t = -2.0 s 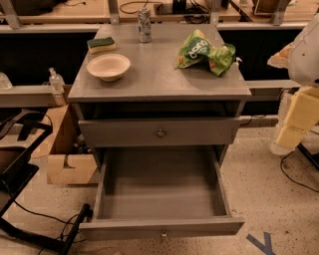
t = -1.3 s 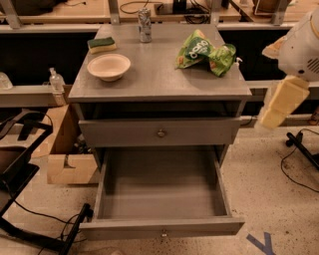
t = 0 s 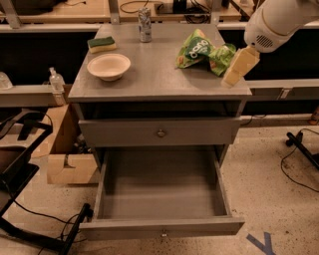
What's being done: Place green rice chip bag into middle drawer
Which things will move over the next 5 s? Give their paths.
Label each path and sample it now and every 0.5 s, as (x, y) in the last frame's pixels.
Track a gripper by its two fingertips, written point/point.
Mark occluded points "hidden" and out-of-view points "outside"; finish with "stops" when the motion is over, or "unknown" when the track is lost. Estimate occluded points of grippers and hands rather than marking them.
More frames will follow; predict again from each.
green rice chip bag: (205, 53) (205, 53) (205, 53) (205, 53) (205, 53) (205, 53) (206, 51) (206, 52) (204, 52) (204, 50) (211, 43)
robot gripper: (226, 85)/(234, 54) (218, 79)/(228, 50) (210, 74)/(221, 46) (205, 70)/(217, 43) (205, 70)/(216, 44) (205, 69)/(214, 45) (205, 65)/(212, 47) (207, 64)/(210, 51) (206, 61)/(209, 52) (207, 56)/(209, 49) (213, 48)/(215, 41)

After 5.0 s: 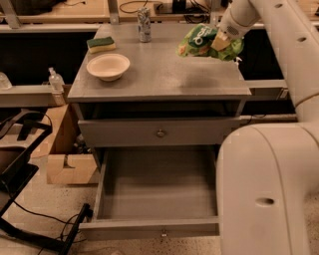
green rice chip bag: (211, 43) (219, 38) (220, 40) (210, 63) (200, 87) (192, 103) (181, 127) (173, 150) (170, 163) (170, 171) (170, 175)
robot gripper: (213, 48)/(215, 41) (222, 43)/(224, 36) (225, 47)/(227, 39) (217, 71)/(221, 61) (207, 95)/(212, 85) (199, 111)/(204, 102) (189, 135)/(193, 127) (179, 159)/(184, 150) (176, 172)/(180, 163) (175, 179)/(179, 171) (175, 183)/(179, 174)

